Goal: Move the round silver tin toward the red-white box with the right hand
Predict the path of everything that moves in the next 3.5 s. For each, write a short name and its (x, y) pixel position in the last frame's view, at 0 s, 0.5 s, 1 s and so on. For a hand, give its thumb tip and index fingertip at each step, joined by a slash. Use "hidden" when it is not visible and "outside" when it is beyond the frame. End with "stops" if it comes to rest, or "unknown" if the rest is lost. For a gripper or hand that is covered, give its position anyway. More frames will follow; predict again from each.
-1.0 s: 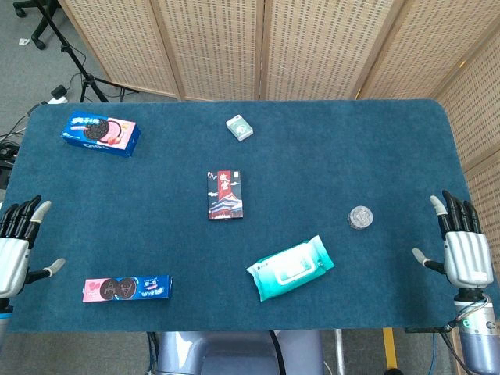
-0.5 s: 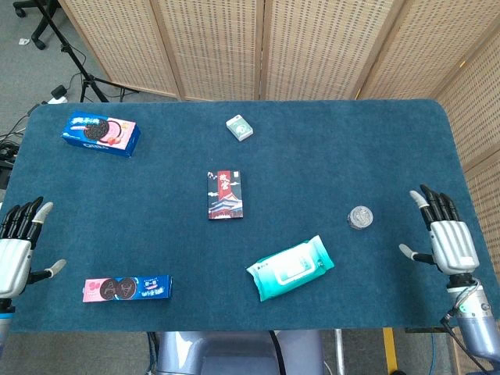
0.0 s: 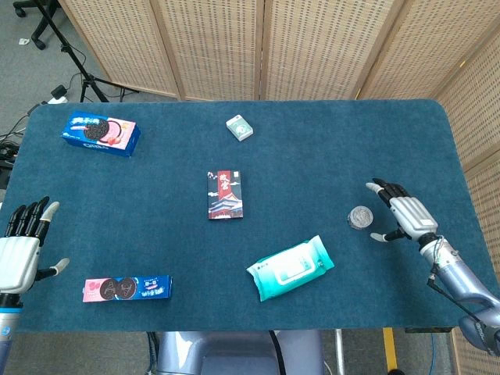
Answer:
round silver tin: (360, 218) (360, 218) (356, 217) (320, 211) (267, 229) (235, 238) (225, 238) (223, 238)
left robot hand: (68, 260)/(58, 203) (69, 259)/(59, 202) (70, 257)/(59, 201) (70, 255)/(60, 199) (65, 257)/(51, 200) (61, 257)/(45, 199) (59, 256)/(43, 198) (58, 256)/(41, 198)
right robot hand: (372, 235)/(367, 184) (366, 237)/(357, 191) (355, 230)/(352, 203) (320, 225)/(314, 198) (269, 243)/(257, 217) (238, 251)/(225, 226) (230, 251)/(212, 224) (227, 251)/(203, 219)

